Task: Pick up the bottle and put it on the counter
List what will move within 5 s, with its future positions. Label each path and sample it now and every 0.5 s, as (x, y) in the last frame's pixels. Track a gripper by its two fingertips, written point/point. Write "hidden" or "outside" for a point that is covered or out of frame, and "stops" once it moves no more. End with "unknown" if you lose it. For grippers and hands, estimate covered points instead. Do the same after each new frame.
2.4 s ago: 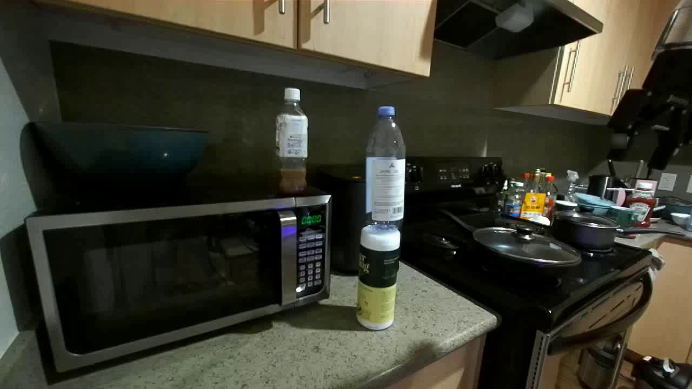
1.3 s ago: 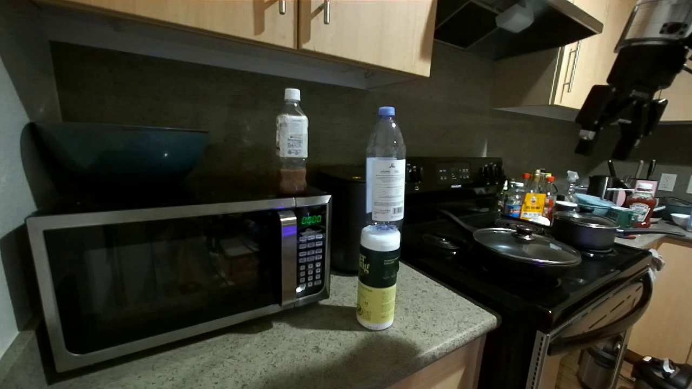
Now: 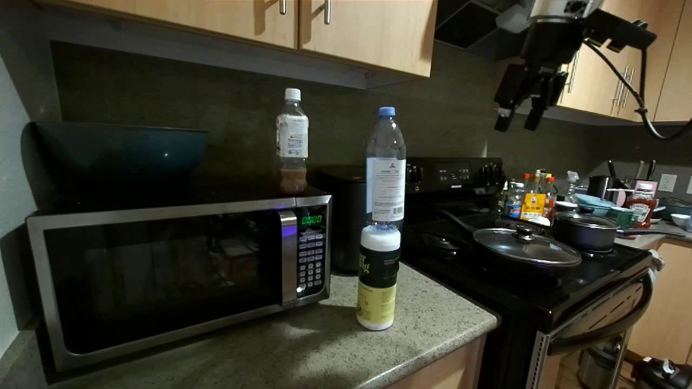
gripper: (528, 129)/(501, 131) (468, 104)/(443, 109) (455, 100)/(430, 107) (435, 103)/(411, 110) (413, 103)/(388, 111) (419, 107)/(388, 112) (423, 110)/(391, 115) (411, 115)/(376, 115) (405, 121)/(370, 121) (404, 125)/(369, 124) (403, 128)/(371, 126)

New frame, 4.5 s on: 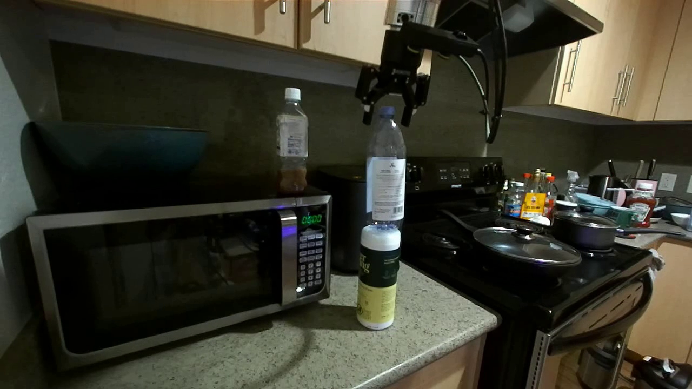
clear water bottle with blue cap: (386, 172) (386, 172) (386, 172) (400, 172) (426, 177) (430, 195) (435, 213) (441, 226) (440, 235) (435, 245) (434, 253)
gripper: (404, 125)/(368, 124) (403, 127)/(370, 126) (394, 131)/(377, 130) (408, 127)/(393, 127) (436, 132)/(421, 131) (440, 155)/(425, 154) (447, 176)/(432, 175) (453, 189)/(438, 188) (454, 197)/(439, 196) (446, 208)/(432, 207) (443, 220)/(429, 219)

